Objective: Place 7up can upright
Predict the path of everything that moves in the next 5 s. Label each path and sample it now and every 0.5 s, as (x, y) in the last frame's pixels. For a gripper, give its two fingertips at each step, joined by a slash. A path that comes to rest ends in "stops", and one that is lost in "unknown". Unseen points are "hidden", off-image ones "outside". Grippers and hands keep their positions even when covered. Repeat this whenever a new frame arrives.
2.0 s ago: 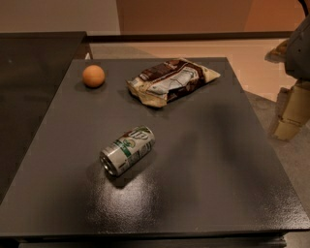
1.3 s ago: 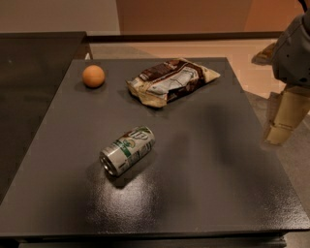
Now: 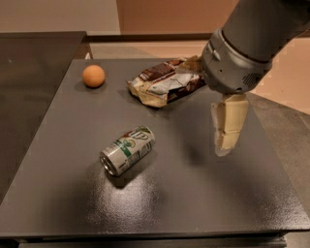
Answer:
silver and green 7up can: (127, 150) (127, 150) (127, 150) (127, 150) (127, 150) (127, 150) (127, 150) (127, 150) (126, 148) (121, 140) (112, 130)
robot gripper: (221, 155)/(177, 70) (204, 156)/(154, 81) (191, 154)/(139, 91) (186, 156)/(132, 95) (181, 162)/(124, 102) (174, 168)/(116, 108) (166, 170)/(106, 112) (150, 163)/(113, 128) (142, 158)/(116, 133) (138, 148)/(111, 124) (131, 136)/(101, 112)

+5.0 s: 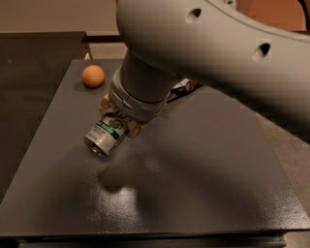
silver and green 7up can: (112, 130) (107, 124) (105, 120) (102, 107) (100, 94) (95, 86) (88, 90) (87, 98) (90, 104) (94, 109) (96, 114)
robot gripper: (131, 136)/(101, 112) (127, 128)/(93, 107) (124, 124)/(91, 102) (121, 105)/(86, 91) (117, 85)/(82, 79) (113, 74)/(77, 74) (105, 80)/(68, 82) (104, 89)/(67, 93) (108, 95)/(70, 100) (112, 98)/(74, 105) (114, 100)/(76, 111)

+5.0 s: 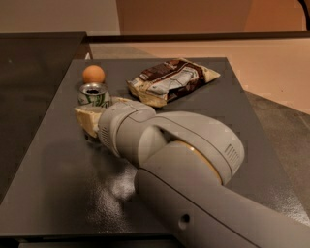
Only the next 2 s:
silver and green 7up can: (96, 114) (97, 117) (98, 120) (100, 124) (101, 128)
robot gripper: (114, 100)/(76, 111) (115, 103)/(77, 115) (116, 106)/(79, 118) (118, 110)/(80, 122) (119, 114)/(80, 127)

